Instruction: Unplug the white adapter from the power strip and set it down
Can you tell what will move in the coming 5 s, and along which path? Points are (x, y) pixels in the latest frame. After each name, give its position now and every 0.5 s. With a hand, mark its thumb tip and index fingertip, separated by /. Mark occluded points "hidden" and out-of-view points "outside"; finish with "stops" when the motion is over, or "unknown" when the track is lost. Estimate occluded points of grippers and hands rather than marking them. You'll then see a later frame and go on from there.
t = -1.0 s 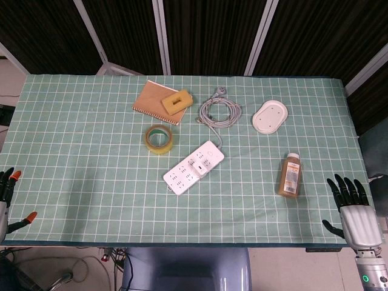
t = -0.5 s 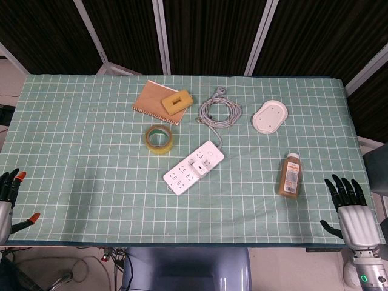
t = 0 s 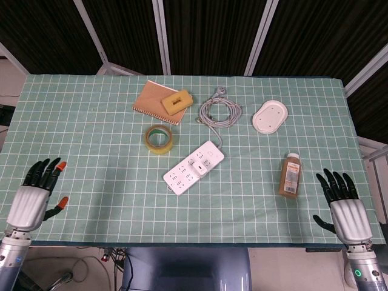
left robot hand: (67, 198)/(65, 163) (124, 191)/(138, 165) (157, 196)/(172, 174) (166, 199)/(181, 181) (168, 201)/(183, 184) (170, 202)/(184, 185) stops
right robot hand: (314, 216)/(317, 175) (295, 201)/(292, 159) (272, 191)/(261, 149) (248, 186)/(231, 146) (227, 182)/(208, 149) (213, 175)/(197, 154) (207, 172)/(195, 158) (204, 171)/(193, 159) (202, 170)/(192, 159) stops

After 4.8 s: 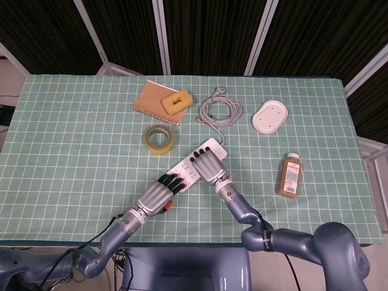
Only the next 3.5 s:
left robot hand: (172, 201)/(186, 185) (172, 202)/(186, 185) (173, 203)/(186, 187) (173, 204)/(186, 188) (172, 204)/(186, 188) (168, 190)/(180, 169) (142, 175)/(148, 145) (103, 180)/(101, 144)
right robot hand: (201, 169)/(191, 159) (201, 169)/(191, 159) (202, 168)/(192, 158) (202, 168)/(192, 158) (200, 165)/(189, 154) (210, 158)/(199, 146) (232, 157)/(225, 142) (253, 167)/(245, 139)

